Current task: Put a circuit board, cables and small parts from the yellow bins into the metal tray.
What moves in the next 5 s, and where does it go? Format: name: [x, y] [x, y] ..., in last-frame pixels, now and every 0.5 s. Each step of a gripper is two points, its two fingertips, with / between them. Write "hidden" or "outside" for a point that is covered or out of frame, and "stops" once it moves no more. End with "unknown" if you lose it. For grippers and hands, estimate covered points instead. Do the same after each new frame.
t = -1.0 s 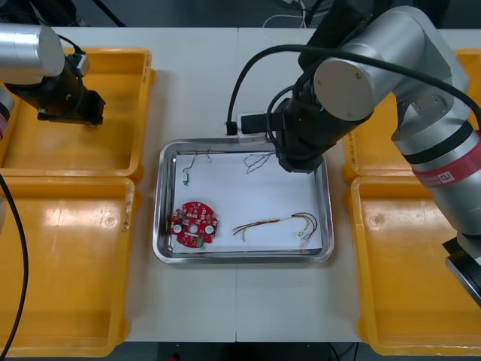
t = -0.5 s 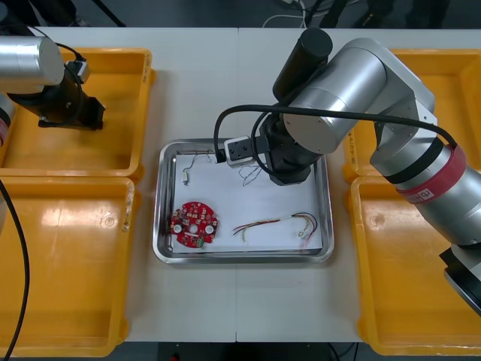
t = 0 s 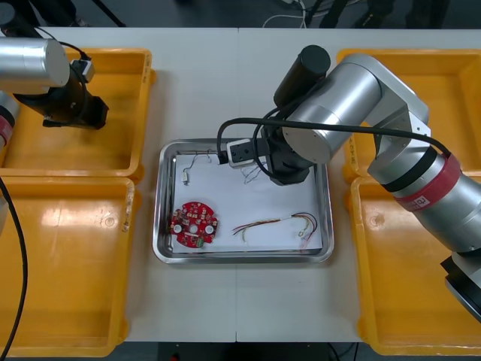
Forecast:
black-and-white twisted cable: [273, 168] [274, 177] [271, 180] stops
small silver motor with wires: hidden [94, 123] [94, 126] [86, 117] [76, 108] [71, 102] [111, 109] [152, 129] [182, 143] hidden hidden
robot's left gripper: [98, 124]/[86, 123] [95, 124]/[91, 123] [95, 128]/[91, 128] [90, 120]/[85, 120] [79, 108]/[74, 108] [76, 104]/[71, 103] [115, 107]/[109, 107] [156, 131]/[150, 130] [187, 144]/[182, 143] [195, 156]/[191, 156] [197, 163]/[193, 163]
robot's right gripper: [271, 161]/[271, 161] [272, 171]/[272, 170] [269, 173]/[269, 173] [271, 179]/[270, 171] [276, 187]/[272, 165] [299, 187]/[295, 164] [318, 151]/[320, 127] [347, 109]/[359, 87] [403, 98]/[424, 85] [467, 126]/outside [479, 147]/outside

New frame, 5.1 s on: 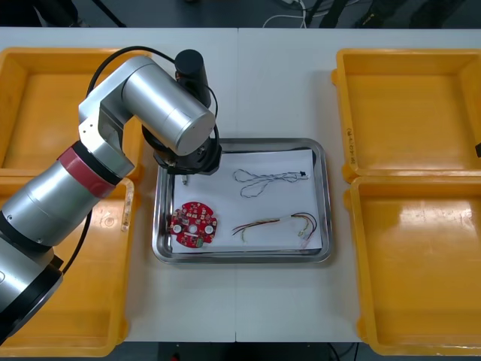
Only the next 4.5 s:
robot's left gripper: [198, 165]/[193, 164] [209, 170]/[187, 167] [210, 170]/[187, 167] [203, 163]/[179, 161] [161, 140]/[135, 142] [118, 111]/[91, 117] [69, 120]/[41, 123] [51, 160]/[22, 163] [33, 187]/[3, 188] [21, 189]/outside
robot's right gripper: [478, 153]/outside outside [467, 198]/outside [464, 199]/outside [465, 203]/outside [462, 190]/outside [465, 190]/outside [466, 191]/outside [468, 196]/outside [468, 196]/outside

